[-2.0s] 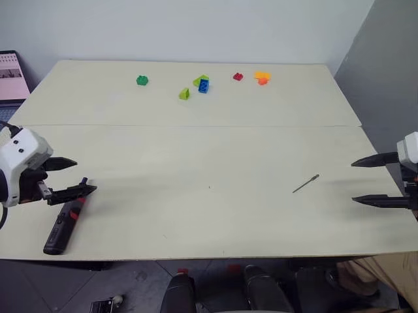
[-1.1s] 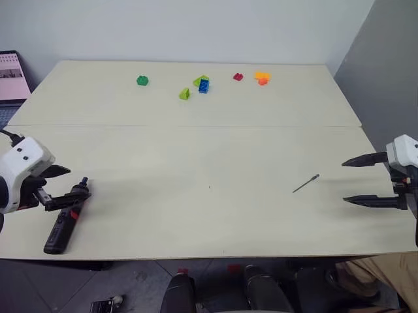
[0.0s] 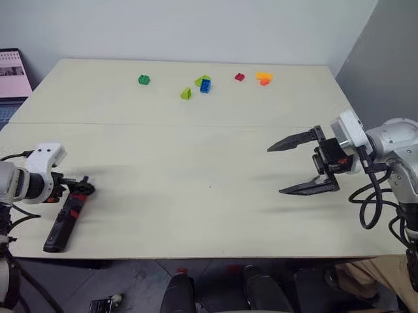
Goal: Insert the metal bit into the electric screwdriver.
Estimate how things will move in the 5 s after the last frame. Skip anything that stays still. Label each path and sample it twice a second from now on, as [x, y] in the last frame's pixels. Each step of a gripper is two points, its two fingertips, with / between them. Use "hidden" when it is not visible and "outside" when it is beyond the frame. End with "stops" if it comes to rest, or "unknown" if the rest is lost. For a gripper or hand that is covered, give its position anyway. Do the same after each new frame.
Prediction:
black and red electric screwdriver: [67, 218] [67, 218] [67, 218] [67, 218] [67, 218] [95, 190] [170, 139] [219, 133] [216, 146] [216, 147] [226, 141]
left gripper: [82, 186]/[95, 189] [88, 182]/[100, 185] [86, 182]/[98, 186] [85, 183]/[96, 187] [84, 183]/[94, 188] [109, 158]/[120, 164] [175, 112]/[189, 119] [219, 107]/[234, 115] [214, 124]/[228, 131] [212, 126]/[228, 133] [222, 118]/[238, 128]
right gripper: [267, 151]/[279, 191] [265, 151]/[278, 192] [265, 152]/[277, 193] [264, 153]/[277, 194] [263, 154]/[276, 196] [265, 149]/[277, 192] [279, 129]/[280, 172] [288, 106]/[276, 144] [282, 110]/[269, 145] [282, 127]/[276, 163] [296, 148]/[298, 182]

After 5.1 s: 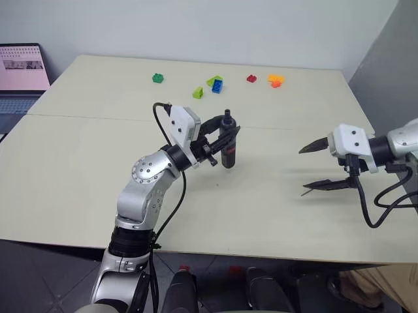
black and red electric screwdriver: [228, 140] [233, 154] [232, 155] [230, 155] [225, 154] [219, 153] [219, 153] [216, 147] [211, 137] [210, 136] [205, 133]
thin metal bit: [315, 187] [315, 187] [315, 187] [314, 186] [303, 171] [278, 122] [254, 80] [238, 73] [228, 69] [217, 69] [210, 66]
left gripper: [224, 117]/[240, 127] [232, 132]/[247, 143] [231, 133]/[246, 144] [228, 133]/[243, 144] [223, 132]/[238, 141] [216, 132]/[230, 139] [216, 131]/[230, 138] [213, 125]/[228, 131] [206, 116]/[221, 122] [205, 115]/[220, 120] [198, 112]/[214, 116]
right gripper: [298, 153]/[303, 186] [309, 170]/[322, 197] [306, 175]/[323, 199] [312, 182]/[319, 191] [304, 169]/[305, 172] [277, 123]/[276, 126] [252, 85]/[250, 88] [237, 79]/[235, 81] [228, 76]/[225, 78] [218, 76]/[215, 78] [211, 73]/[208, 75]

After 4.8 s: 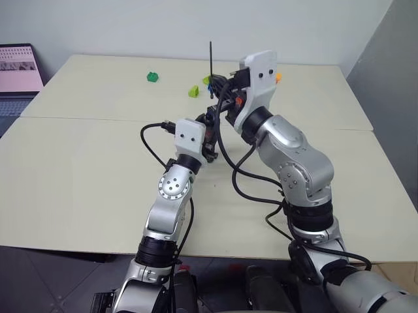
black and red electric screwdriver: [210, 136] [198, 128] [193, 127] stops
thin metal bit: [211, 71] [208, 59] [203, 60] [190, 64] [185, 70] [185, 76] [184, 78] [185, 81] [187, 82] stops
left gripper: [204, 115]/[219, 120] [190, 108]/[205, 111] [185, 107]/[201, 109] stops
right gripper: [212, 77]/[209, 79] [209, 67]/[206, 68] [204, 67]/[201, 69] [191, 70]/[188, 72] [186, 76]/[183, 77] [187, 80]/[184, 82] [187, 83]/[183, 85] [187, 86]/[184, 88] [188, 88]/[185, 90] [191, 87]/[187, 89] [191, 89]/[183, 95]

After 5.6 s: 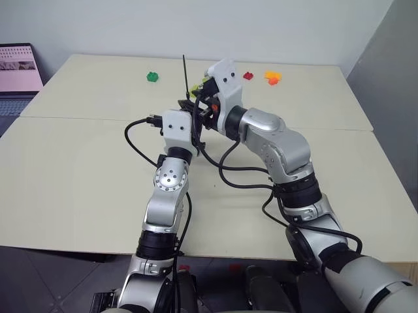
right gripper: [192, 93]/[178, 102] [195, 76]/[176, 89] [187, 65]/[174, 74] [185, 64]/[178, 67] [180, 69]/[173, 73] [183, 68]/[177, 72] [184, 67]/[178, 71] [184, 67]/[178, 71] [182, 69]/[176, 74] [180, 68]/[174, 72] [183, 66]/[176, 70]

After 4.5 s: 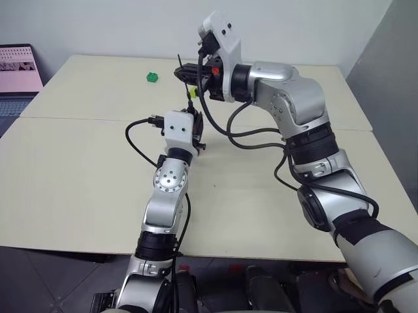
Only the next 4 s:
black and red electric screwdriver: [193, 129] [193, 129] [192, 129] [192, 129] [192, 128] [193, 109] [202, 136] [210, 152] [208, 154]
thin metal bit: [185, 79] [186, 77] [187, 79] [187, 83] [188, 83] [215, 65] [244, 130] [252, 161] [251, 168]
left gripper: [185, 110]/[202, 112] [185, 110]/[202, 112] [184, 110]/[201, 112] [184, 110]/[201, 112] [185, 108]/[201, 112] [195, 91]/[207, 97] [215, 130]/[217, 142] [222, 146]/[218, 159] [221, 130]/[199, 150]
right gripper: [180, 68]/[174, 72] [183, 66]/[176, 70] [185, 73]/[178, 77] [186, 88]/[178, 95] [212, 69]/[196, 80] [266, 97]/[253, 117] [299, 143]/[292, 169] [310, 151]/[302, 177] [315, 149]/[306, 175]

